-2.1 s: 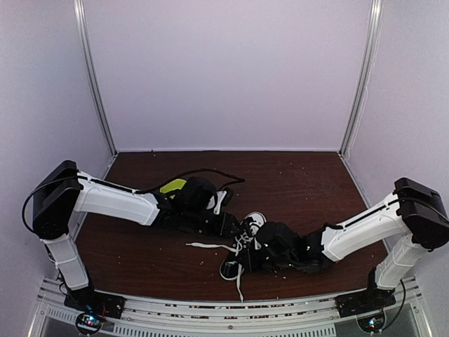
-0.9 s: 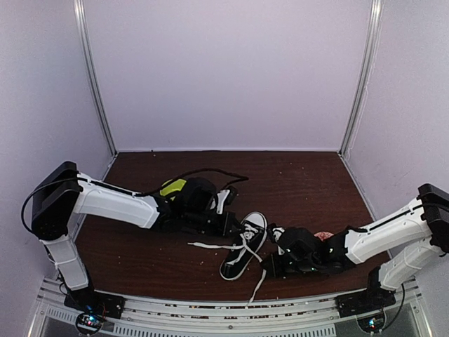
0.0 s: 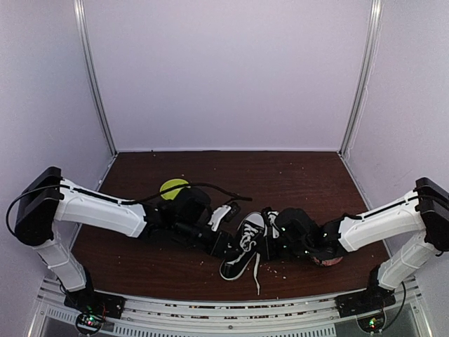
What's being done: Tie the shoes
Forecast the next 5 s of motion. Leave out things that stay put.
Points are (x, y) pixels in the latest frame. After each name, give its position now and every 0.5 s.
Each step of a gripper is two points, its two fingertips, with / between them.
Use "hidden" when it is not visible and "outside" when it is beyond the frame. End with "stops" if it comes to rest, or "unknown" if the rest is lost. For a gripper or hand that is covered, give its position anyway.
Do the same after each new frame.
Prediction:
left gripper: (240, 251)/(236, 256) (243, 229)/(240, 235) (243, 239)/(239, 246) (244, 241)/(240, 246) (243, 239)/(239, 245) (243, 237)/(239, 243) (243, 235)/(239, 242) (242, 237)/(238, 243) (244, 240)/(240, 246) (241, 230)/(237, 237) (243, 227)/(239, 234)
right gripper: (255, 246)/(257, 251) (255, 246)/(257, 251) (255, 246)/(257, 251) (255, 245)/(257, 250) (253, 243)/(256, 248) (247, 241)/(249, 246) (245, 241)/(247, 246) (245, 240)/(247, 245) stops

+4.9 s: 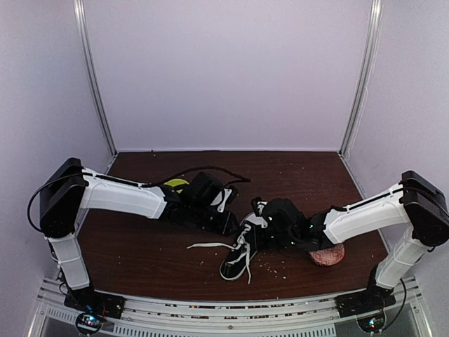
white shoelace: (237, 246) (237, 246) (237, 246) (237, 246) (238, 246) (239, 245) (240, 245) (240, 245) (241, 242) stops
left gripper: (242, 227)/(239, 234) (245, 227)/(242, 233) (248, 228)/(245, 233) (248, 229)/(244, 234) (247, 229)/(243, 235) (246, 230)/(242, 236) (245, 231)/(241, 236) (243, 232)/(239, 237) (237, 232)/(235, 235) (224, 234)/(222, 237) (215, 234)/(213, 237)
right gripper: (244, 237)/(246, 242) (245, 237)/(247, 242) (245, 237)/(247, 242) (246, 237)/(248, 242) (248, 235)/(250, 241) (248, 236)/(250, 242) (244, 238)/(247, 245) (243, 237)/(246, 243) (255, 232)/(258, 237) (264, 233)/(267, 237) (268, 234)/(270, 237)

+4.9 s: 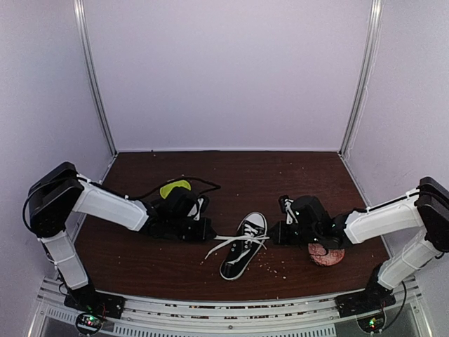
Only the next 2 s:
left gripper: (217, 234)/(215, 237) (209, 233)/(207, 237) (176, 207)/(176, 212) (130, 182)/(135, 190) (89, 192)/(98, 210)
right gripper: (267, 234)/(269, 237) (271, 233)/(274, 237) (286, 209)/(290, 217) (312, 183)/(315, 197) (356, 184)/(349, 200)

